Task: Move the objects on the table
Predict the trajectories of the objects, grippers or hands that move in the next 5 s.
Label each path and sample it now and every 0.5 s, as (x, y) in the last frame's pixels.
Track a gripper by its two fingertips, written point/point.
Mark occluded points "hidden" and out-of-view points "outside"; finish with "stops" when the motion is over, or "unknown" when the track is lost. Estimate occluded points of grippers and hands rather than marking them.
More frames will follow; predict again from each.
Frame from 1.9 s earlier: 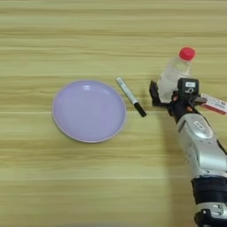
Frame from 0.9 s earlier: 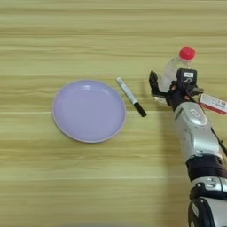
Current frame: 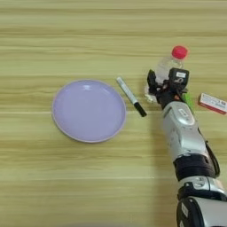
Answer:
clear water bottle with red cap: (165, 76) (154, 72) (124, 61) (103, 67) (96, 76) (92, 85) (91, 86) stops
black robot gripper: (150, 70)/(175, 69) (139, 66)/(164, 64) (109, 58)/(134, 54) (87, 66)/(113, 61) (80, 76)/(106, 70) (75, 86)/(101, 78) (73, 94)/(104, 85) (77, 100)/(111, 92) (86, 105)/(121, 98) (108, 107)/(143, 102) (125, 106)/(160, 102)

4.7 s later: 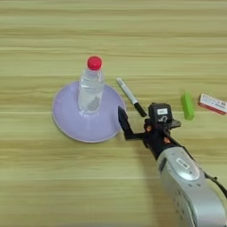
white marker with black cap: (131, 97) (131, 97) (131, 97) (131, 97) (131, 97) (131, 97) (133, 96) (142, 95) (155, 93) (163, 94) (163, 94)
black robot gripper: (120, 107)/(155, 103) (129, 105)/(164, 101) (134, 109)/(167, 104) (134, 110)/(165, 105) (130, 107)/(161, 101) (129, 103)/(158, 96) (132, 101)/(154, 96) (142, 100)/(154, 97) (155, 100)/(162, 98) (157, 101)/(172, 98) (163, 101)/(185, 99)

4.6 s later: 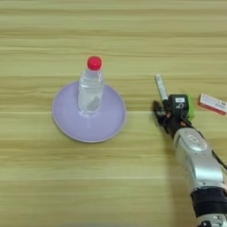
green rectangular block: (188, 106) (188, 106) (188, 106) (188, 106) (188, 106) (188, 106) (189, 106) (190, 106) (189, 102) (168, 82) (133, 88)
black robot gripper: (155, 101)/(173, 98) (164, 101)/(188, 99) (174, 101)/(203, 100) (178, 102)/(209, 101) (178, 105)/(209, 103) (179, 105)/(205, 103) (183, 106)/(199, 104) (185, 107)/(195, 105) (183, 102)/(193, 100) (162, 83)/(173, 82) (128, 90)/(138, 87)

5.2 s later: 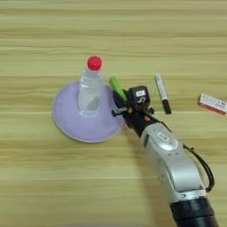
green rectangular block: (120, 90) (114, 97) (108, 104) (109, 106) stops
small red and white box: (213, 104) (213, 104) (213, 104) (213, 104) (213, 104) (213, 104) (213, 104) (213, 104) (213, 104) (211, 103) (206, 101)
black robot gripper: (115, 92)/(124, 89) (109, 98)/(117, 94) (102, 103)/(111, 99) (101, 102)/(118, 95) (109, 98)/(135, 90) (129, 93)/(160, 86) (154, 91)/(186, 88) (181, 92)/(212, 92) (195, 97)/(225, 98) (193, 99)/(223, 100) (187, 97)/(217, 98)

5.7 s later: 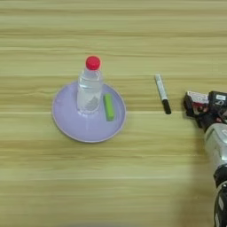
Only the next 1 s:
white marker with black cap: (163, 94) (161, 94) (159, 93)
small red and white box: (201, 100) (181, 107) (175, 109)
black robot gripper: (187, 94)/(214, 95) (166, 101)/(195, 100) (159, 105)/(189, 103)

